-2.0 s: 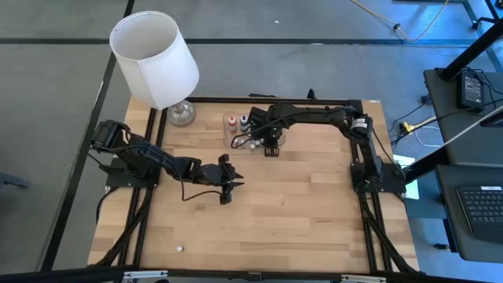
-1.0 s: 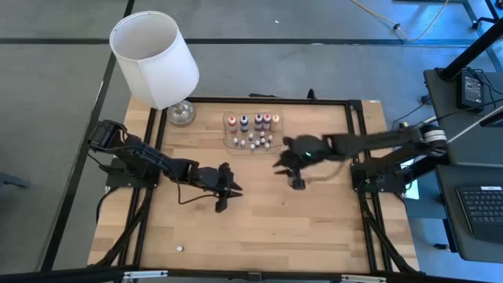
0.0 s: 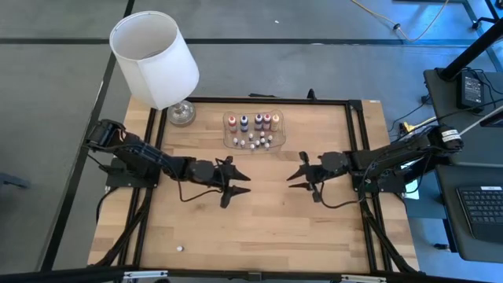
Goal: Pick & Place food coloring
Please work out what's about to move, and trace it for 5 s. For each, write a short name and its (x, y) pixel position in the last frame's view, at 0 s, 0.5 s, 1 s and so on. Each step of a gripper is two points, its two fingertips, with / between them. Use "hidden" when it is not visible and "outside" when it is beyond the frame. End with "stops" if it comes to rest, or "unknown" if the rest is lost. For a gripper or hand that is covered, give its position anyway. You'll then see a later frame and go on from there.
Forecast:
robot's left gripper: (251, 180)/(250, 190) (235, 191)/(238, 202) (197, 226)/(208, 231) (180, 241)/(191, 244) (175, 244)/(185, 250) stops

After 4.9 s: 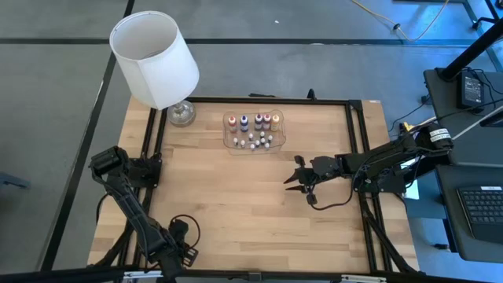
robot's left gripper: (176, 246)/(183, 250) (175, 246)/(183, 250) (174, 246)/(182, 251) (174, 246)/(182, 251) (176, 248)/(180, 250) (186, 245)/(189, 246) (244, 190)/(245, 193) (248, 140)/(249, 143) (248, 136)/(249, 139) (248, 135)/(248, 137) (247, 139)/(247, 141)
robot's right gripper: (285, 190)/(284, 184) (285, 190)/(284, 184) (285, 190)/(284, 184) (285, 190)/(284, 184) (285, 190)/(284, 184) (285, 190)/(284, 184) (285, 189)/(283, 183) (284, 185)/(283, 179) (284, 179)/(283, 174) stops

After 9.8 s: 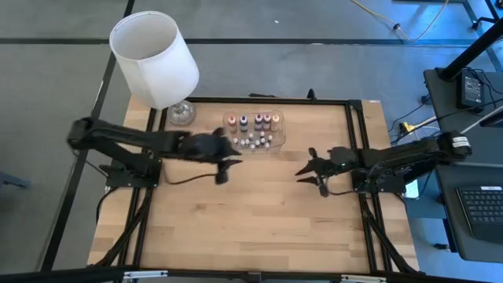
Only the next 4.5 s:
robot's left gripper: (244, 154)/(244, 159) (218, 154)/(219, 160) (208, 149)/(209, 155) (199, 146)/(200, 151) stops
robot's right gripper: (296, 182)/(295, 176) (301, 158)/(301, 152) (306, 152)/(306, 146) (310, 147)/(310, 141) (316, 142)/(317, 136) (323, 143)/(323, 137) (323, 134)/(325, 128) (336, 114)/(340, 111) stops

